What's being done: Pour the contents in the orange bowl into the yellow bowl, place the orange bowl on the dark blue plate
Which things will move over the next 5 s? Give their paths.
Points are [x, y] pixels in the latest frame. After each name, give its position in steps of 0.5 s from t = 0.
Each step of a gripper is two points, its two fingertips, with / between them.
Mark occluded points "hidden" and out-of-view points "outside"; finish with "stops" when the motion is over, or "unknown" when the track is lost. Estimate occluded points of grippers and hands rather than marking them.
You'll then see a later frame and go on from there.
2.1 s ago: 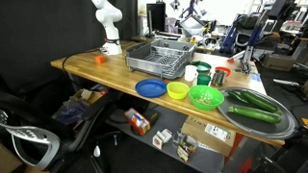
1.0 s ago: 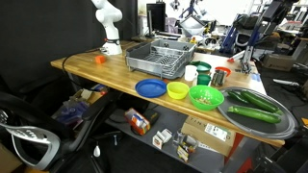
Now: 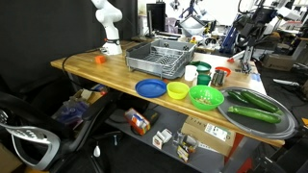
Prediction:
gripper: [249, 46]/[241, 46] [251, 48]/[241, 48] [249, 53]/[237, 52] [242, 60]/[230, 59] [237, 66]/[225, 65] [236, 70]/[224, 69] [238, 71]/[225, 69] [236, 73]/[224, 70] [232, 75]/[227, 74] [229, 74]/[228, 74] [231, 74]/[230, 73]

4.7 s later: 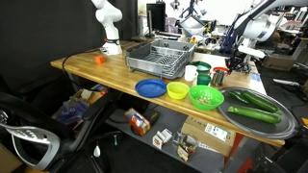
orange bowl: [221, 73] [225, 65] [229, 58] [234, 50] [231, 44] [217, 46] [208, 49] [200, 52] [197, 54] [195, 55] [194, 56]
pale food pieces: hidden hidden [230, 58] [234, 51] [231, 45] [217, 48] [209, 51] [200, 55] [197, 57] [195, 59] [194, 60]
gripper: [229, 74]/[228, 74] [233, 70]/[232, 70] [238, 62]/[237, 61] [244, 52]/[243, 52] [241, 44]/[240, 44] [225, 45]/[224, 45] [210, 49]/[209, 50] [207, 50]/[206, 50] [206, 48]/[205, 49] [203, 51]/[202, 51] [202, 51]/[201, 52]

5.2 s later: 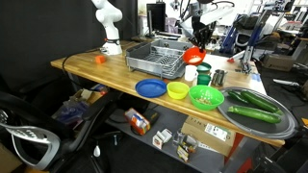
orange bowl: [194, 56] [195, 58] [194, 60] [193, 62] [192, 64] [194, 65] [194, 67] [190, 70] stops
pale food pieces: [194, 60] [195, 62] [194, 65] [193, 67] [193, 69] [195, 70] [195, 72] [192, 75] [190, 76] stops
gripper: [203, 51]/[202, 52] [203, 51]/[202, 52] [199, 58]/[198, 59] [199, 58]/[198, 59] [199, 58]/[198, 59] [202, 57]/[202, 58] [200, 58]/[199, 59] [193, 61]/[193, 62] [192, 62]/[192, 63] [194, 64]/[193, 65] [192, 62]/[191, 63]

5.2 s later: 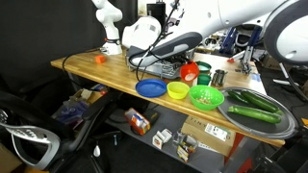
pale food pieces: [190, 77] [187, 77] [187, 77] [188, 77] [191, 76] [191, 74] [187, 81] [180, 88] [178, 90] stops
gripper: [190, 61]/[190, 63] [187, 62]/[187, 63] [187, 62]/[187, 63] [188, 62]/[188, 63] [191, 59]/[191, 60] [190, 57]/[190, 59] [187, 55]/[187, 56] [186, 53]/[186, 54] [183, 52]/[184, 53] [183, 53]/[183, 55] [181, 53]/[182, 55]

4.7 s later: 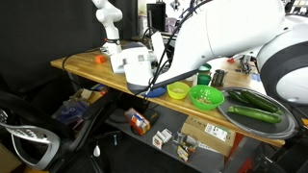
gripper: [183, 54]/[183, 55] [181, 54]/[181, 55] [180, 53]/[180, 54] [178, 51]/[178, 53] [177, 51]/[178, 52] [176, 54]/[177, 55] [177, 57]/[177, 58] [175, 56]/[175, 57] [173, 54]/[173, 55] stops

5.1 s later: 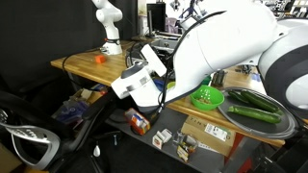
orange bowl: hidden hidden [185, 70] [183, 71] [179, 71] [176, 71] [173, 72] [166, 69] [152, 69] [147, 77] [143, 79]
gripper: [174, 52]/[175, 53] [177, 56]/[178, 57] [179, 58]/[180, 59] [182, 61]/[182, 62] [180, 62]/[180, 63] [180, 61]/[179, 63] [179, 63]/[178, 64] [173, 61]/[172, 62] [158, 63]/[157, 63] [154, 73]/[153, 73] [150, 75]/[149, 76]

